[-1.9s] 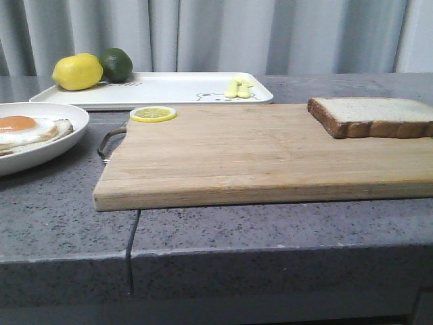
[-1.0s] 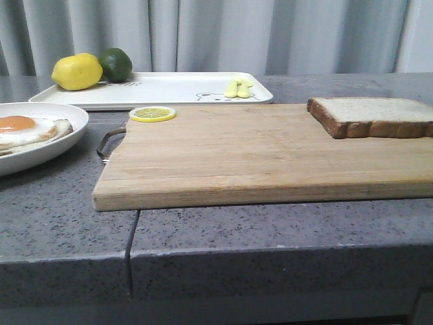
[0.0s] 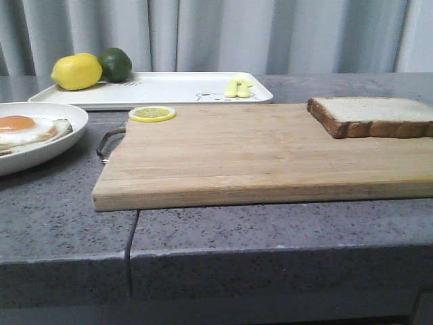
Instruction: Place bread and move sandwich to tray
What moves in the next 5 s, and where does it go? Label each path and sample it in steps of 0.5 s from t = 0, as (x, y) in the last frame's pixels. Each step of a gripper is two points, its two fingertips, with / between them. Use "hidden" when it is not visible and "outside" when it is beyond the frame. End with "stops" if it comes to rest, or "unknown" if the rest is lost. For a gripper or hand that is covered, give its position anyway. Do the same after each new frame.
slice of white bread: (375, 116) (375, 116) (375, 116) (375, 116) (375, 116) (375, 116) (367, 104) (291, 72) (120, 54) (16, 96) (10, 114)
robot's right gripper: outside outside outside outside outside (425, 103)/outside (424, 108)/(432, 116) (364, 32)/(370, 41) (177, 21)/(184, 32) (52, 78)/(61, 87) (46, 76)/(74, 99)

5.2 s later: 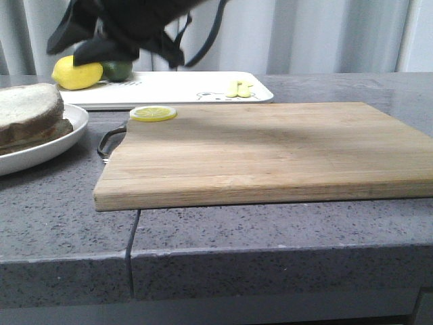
slice of white bread: (9, 115) (9, 115) (9, 115) (7, 112) (4, 110) (37, 71) (120, 44) (163, 55) (166, 70) stops
round white plate: (11, 138) (11, 138) (11, 138) (8, 134) (7, 134) (35, 96) (107, 62) (149, 69) (153, 84) stops
robot's left gripper: outside outside outside outside outside outside (69, 26)/(71, 25) (138, 59)/(139, 58) (122, 70)/(127, 66) (110, 17)/(111, 16) outside
robot's right gripper: (58, 49)/(82, 63) outside outside outside outside outside outside outside stops

